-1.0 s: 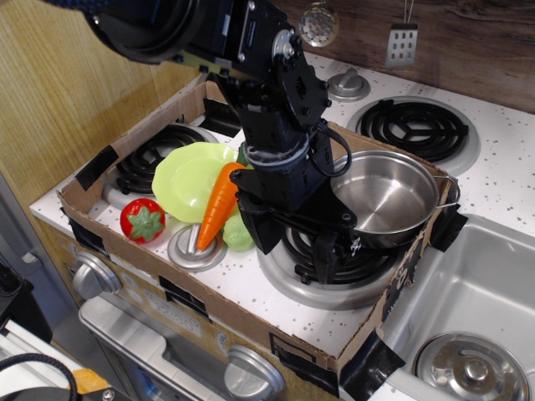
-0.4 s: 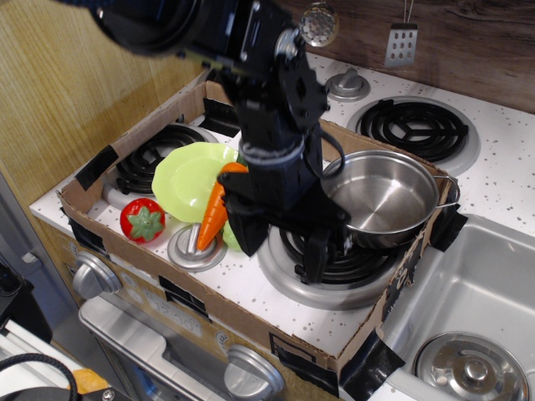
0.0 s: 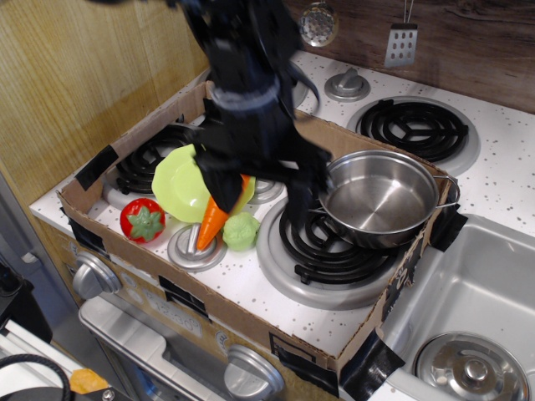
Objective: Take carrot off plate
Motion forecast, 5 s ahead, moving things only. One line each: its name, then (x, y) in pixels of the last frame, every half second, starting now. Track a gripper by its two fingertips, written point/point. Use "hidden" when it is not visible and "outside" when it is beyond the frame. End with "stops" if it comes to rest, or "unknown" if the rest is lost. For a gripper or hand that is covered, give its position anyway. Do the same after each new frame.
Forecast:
orange toy carrot: (226, 195) (226, 195) (226, 195) (226, 195) (226, 195) (216, 190) (214, 170) (194, 138) (162, 109) (167, 115) (177, 120)
black robot gripper: (226, 211)/(297, 227) (215, 166)/(275, 187) (212, 160)/(266, 178) (208, 178)/(260, 195) (206, 189)/(254, 207) (199, 185)/(236, 201) (198, 165)/(234, 180) (180, 135)/(213, 150) (150, 104)/(180, 122) (153, 109)/(183, 126) (159, 113)/(192, 131)

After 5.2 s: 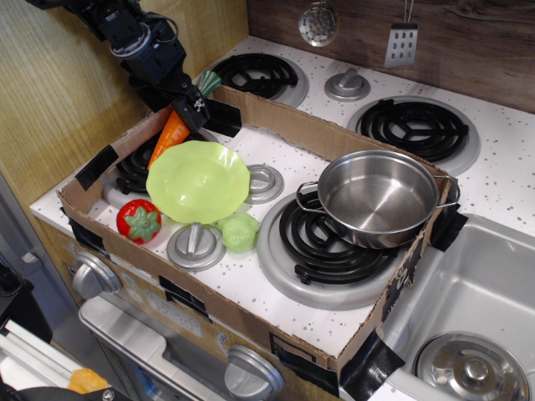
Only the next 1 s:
black robot gripper: (161, 114)/(196, 133) (161, 103)/(196, 123) (160, 92)/(196, 114)

